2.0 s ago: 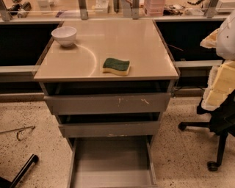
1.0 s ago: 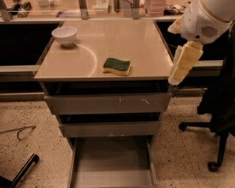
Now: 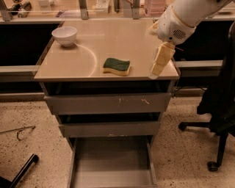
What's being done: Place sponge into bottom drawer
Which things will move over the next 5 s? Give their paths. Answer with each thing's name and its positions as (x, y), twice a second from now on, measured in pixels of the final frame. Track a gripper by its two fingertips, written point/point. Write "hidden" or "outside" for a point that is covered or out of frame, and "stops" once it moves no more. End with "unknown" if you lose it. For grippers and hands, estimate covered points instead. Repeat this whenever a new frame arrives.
green and yellow sponge: (116, 66) (116, 66) (116, 66) (116, 66) (116, 66) (116, 66) (116, 66) (117, 67) (118, 67) (122, 71) (126, 74)
robot gripper: (153, 77)/(149, 29) (138, 77)/(132, 34) (131, 77)/(125, 37) (127, 75)/(122, 38) (123, 74)/(119, 40) (122, 75)/(117, 43) (118, 77)/(112, 47) (117, 76)/(113, 51) (117, 74)/(114, 55) (121, 78)/(118, 61) (126, 81)/(122, 63)

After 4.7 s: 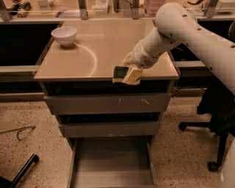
green and yellow sponge: (126, 75) (126, 73) (130, 78) (130, 93) (126, 107) (124, 112) (119, 124) (115, 134) (115, 133) (110, 136) (105, 141)
robot gripper: (126, 82)/(122, 64) (126, 80)/(122, 62) (128, 85)/(126, 65) (127, 100)/(128, 79) (123, 114)/(124, 94) (122, 119)/(121, 99) (117, 131)/(117, 112) (113, 141)/(113, 123) (113, 140)/(113, 122) (108, 143)/(110, 126) (104, 147)/(106, 131)

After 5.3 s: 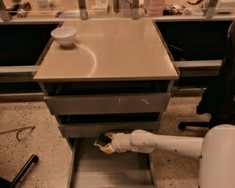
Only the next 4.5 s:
green and yellow sponge: (104, 143) (104, 145) (105, 149) (104, 159) (102, 166) (102, 166) stops
robot gripper: (102, 149)/(105, 134) (102, 150)/(106, 136) (103, 155)/(107, 141) (102, 165)/(106, 151) (101, 171)/(105, 158) (100, 171)/(104, 158) (99, 170)/(103, 158) (98, 172)/(104, 157) (98, 177)/(106, 154) (97, 180)/(108, 153)

